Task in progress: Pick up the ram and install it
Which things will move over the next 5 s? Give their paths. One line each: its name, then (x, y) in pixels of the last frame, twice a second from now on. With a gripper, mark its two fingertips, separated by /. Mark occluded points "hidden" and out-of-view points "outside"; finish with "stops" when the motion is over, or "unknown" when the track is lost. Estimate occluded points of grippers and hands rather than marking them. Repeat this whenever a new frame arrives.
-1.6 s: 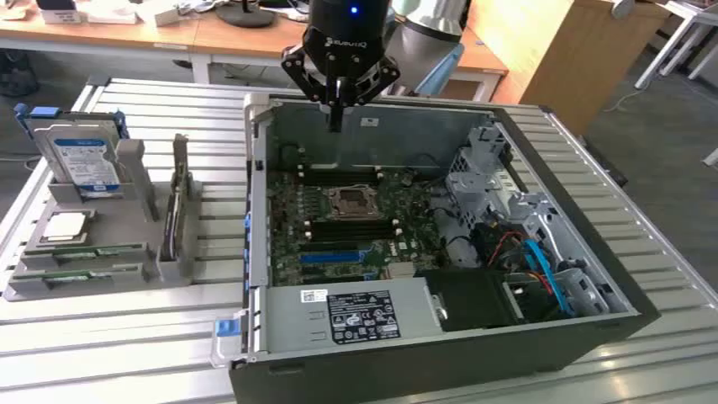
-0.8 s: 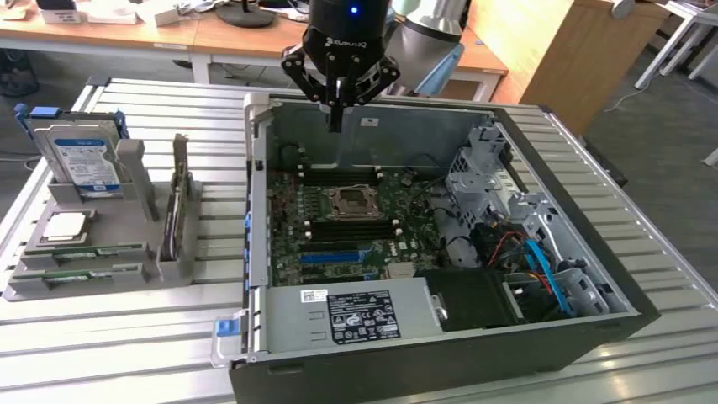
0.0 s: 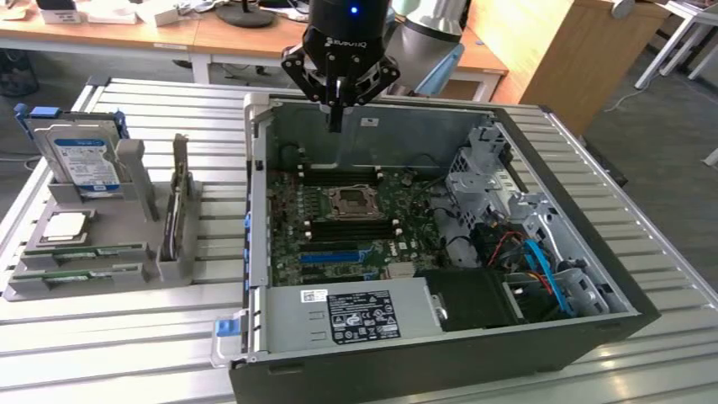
black robot gripper: (332, 131)/(339, 131) (327, 131)/(333, 131) (321, 131)/(328, 131) (316, 131)/(323, 131) (311, 130)/(317, 130) (305, 130)/(312, 130) (300, 130)/(306, 130) (293, 130)/(300, 130) (287, 130)/(294, 130) (282, 130)/(288, 130) (275, 130)/(282, 130)

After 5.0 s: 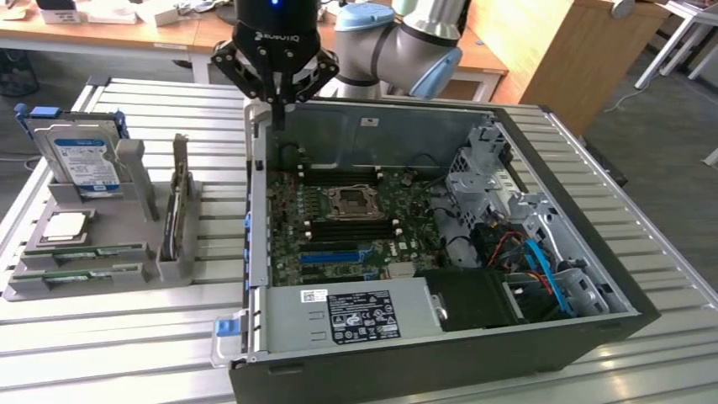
black robot gripper: (275, 130)/(282, 130) (269, 129)/(275, 129) (261, 129)/(268, 129) (252, 129)/(260, 129) (243, 129)/(251, 129) (234, 129)/(241, 129) (224, 129)/(231, 129) (213, 128)/(221, 128) (201, 128)/(209, 128) (189, 128)/(198, 128) (176, 128)/(185, 128)

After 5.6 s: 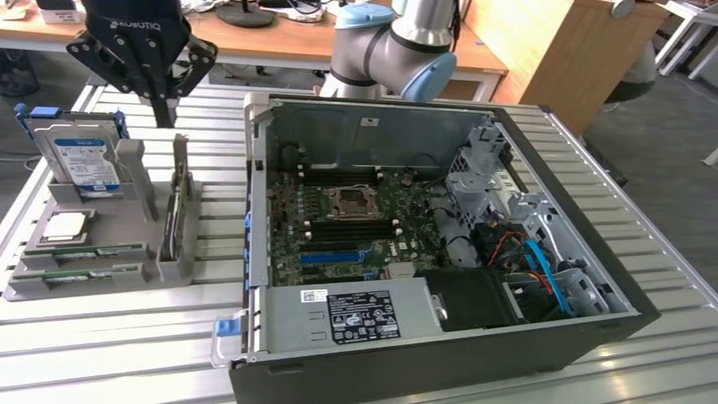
black robot gripper: (162, 127)/(171, 127) (148, 127)/(158, 127) (134, 126)/(144, 126) (120, 126)/(130, 126) (108, 126)/(118, 126) (96, 125)/(107, 125) (85, 125)/(95, 125) (71, 124)/(83, 124) (53, 124)/(64, 124) (44, 123)/(56, 123) (39, 124)/(50, 124)

